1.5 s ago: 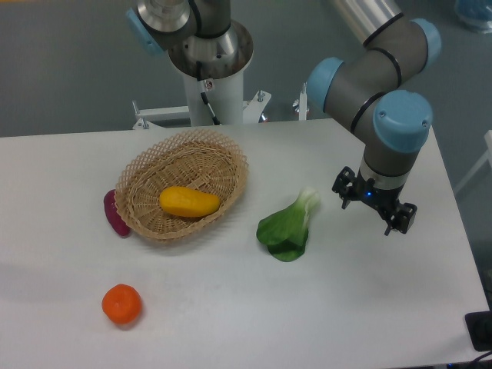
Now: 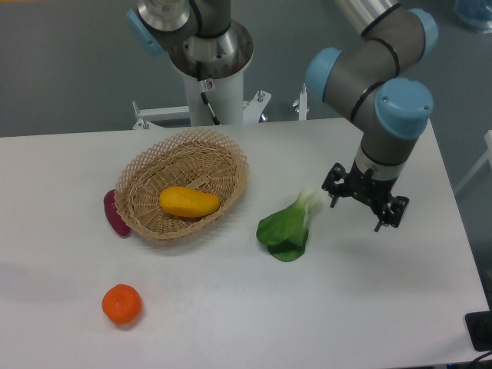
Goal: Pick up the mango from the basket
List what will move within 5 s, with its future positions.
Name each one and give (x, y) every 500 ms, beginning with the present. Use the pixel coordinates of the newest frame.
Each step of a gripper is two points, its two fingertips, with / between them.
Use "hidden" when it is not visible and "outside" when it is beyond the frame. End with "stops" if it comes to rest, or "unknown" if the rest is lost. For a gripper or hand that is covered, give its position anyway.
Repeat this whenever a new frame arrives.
yellow mango: (189, 201) (189, 201) (189, 201) (189, 201) (189, 201) (189, 201) (189, 201) (189, 201) (189, 200) (189, 199) (199, 201)
gripper: (377, 228)/(337, 206) (322, 224)/(284, 200) (262, 228)/(231, 199) (222, 227)/(199, 194) (204, 211)/(189, 177) (194, 215)/(180, 181) (188, 214)/(176, 180) (186, 218)/(174, 186) (182, 214)/(173, 189) (182, 212)/(173, 190) (191, 213)/(179, 195)

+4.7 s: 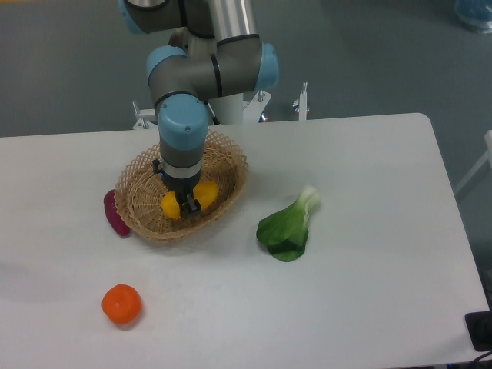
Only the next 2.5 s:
yellow mango: (190, 199) (204, 202) (256, 204) (291, 209) (312, 211) (322, 211)
gripper: (185, 214)/(174, 193) (199, 216)/(186, 198) (257, 218)/(239, 203) (300, 226)/(279, 212) (319, 224)/(297, 211) (333, 226)/(310, 213)

